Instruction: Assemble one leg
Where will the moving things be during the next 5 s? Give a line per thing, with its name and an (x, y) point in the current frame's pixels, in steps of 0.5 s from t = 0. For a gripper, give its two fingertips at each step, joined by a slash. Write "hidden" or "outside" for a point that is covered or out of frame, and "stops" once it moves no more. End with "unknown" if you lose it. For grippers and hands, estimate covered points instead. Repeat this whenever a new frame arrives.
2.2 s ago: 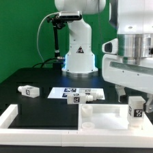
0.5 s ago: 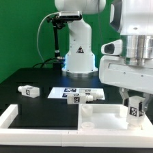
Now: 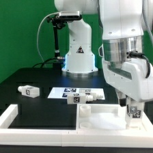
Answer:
gripper: (124, 107)/(131, 111) (126, 107)/(151, 112) (120, 109)/(148, 110) (125, 109)/(139, 110) (130, 108)/(140, 112) (134, 109)/(137, 113) (122, 109)/(147, 113) (122, 110)/(150, 110) (129, 110)/(141, 111) (128, 109)/(137, 113) (129, 108)/(134, 113)

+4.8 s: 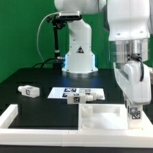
white table leg with tags: (135, 115) (136, 115) (136, 115) (136, 115) (135, 116) (134, 116) (134, 116) (134, 116) (131, 116) (133, 116) (135, 116)
white square tabletop: (111, 120) (111, 120) (111, 120) (111, 120) (110, 120) (109, 120) (109, 120) (109, 120) (107, 119) (109, 120) (110, 120)
gripper: (130, 109)/(133, 113) (128, 110)/(150, 115) (122, 111)/(151, 113) (128, 111)/(143, 112) (128, 110)/(137, 113) (127, 109)/(130, 113) (122, 109)/(144, 114) (118, 111)/(146, 112) (125, 111)/(137, 112) (129, 110)/(138, 113) (137, 111)/(137, 115)

